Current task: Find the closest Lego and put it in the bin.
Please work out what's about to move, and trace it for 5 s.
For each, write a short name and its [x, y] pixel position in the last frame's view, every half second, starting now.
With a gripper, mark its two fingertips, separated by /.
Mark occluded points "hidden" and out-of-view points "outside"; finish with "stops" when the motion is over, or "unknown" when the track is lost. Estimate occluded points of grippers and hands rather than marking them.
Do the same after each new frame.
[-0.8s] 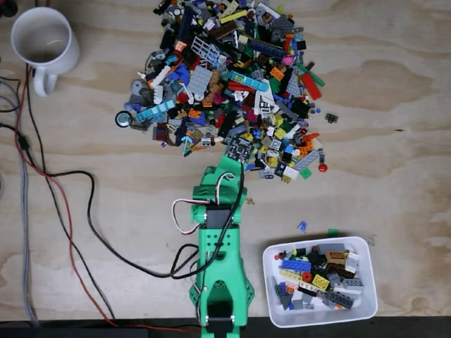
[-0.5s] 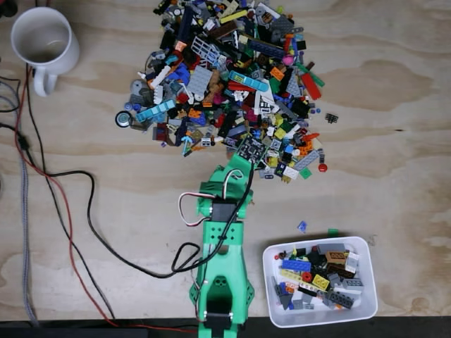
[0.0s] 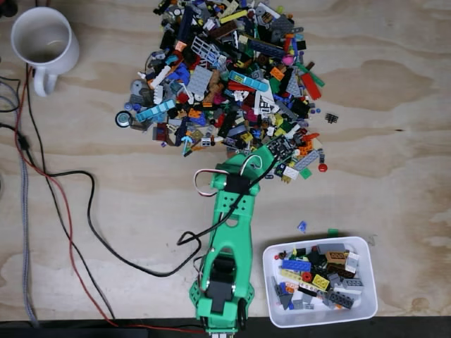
gripper: [240, 169]/[243, 175] [244, 169]/[244, 176] [251, 169]/[251, 175] [252, 165]/[252, 169] [246, 167]/[247, 169] [244, 163]/[245, 170] [248, 163]/[249, 169] [248, 166]/[248, 173] [246, 169]/[247, 173] [244, 170]/[244, 174] [262, 174]/[263, 177]

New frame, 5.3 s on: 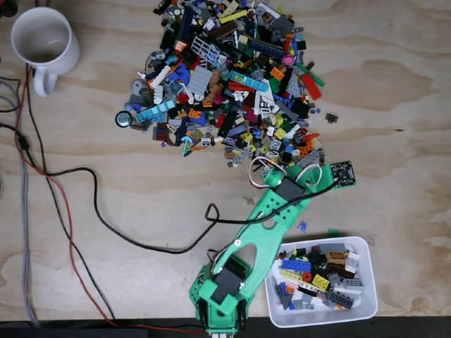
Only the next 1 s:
gripper: [286, 188]/[286, 192] [317, 262]/[316, 266] [324, 223]/[324, 234]

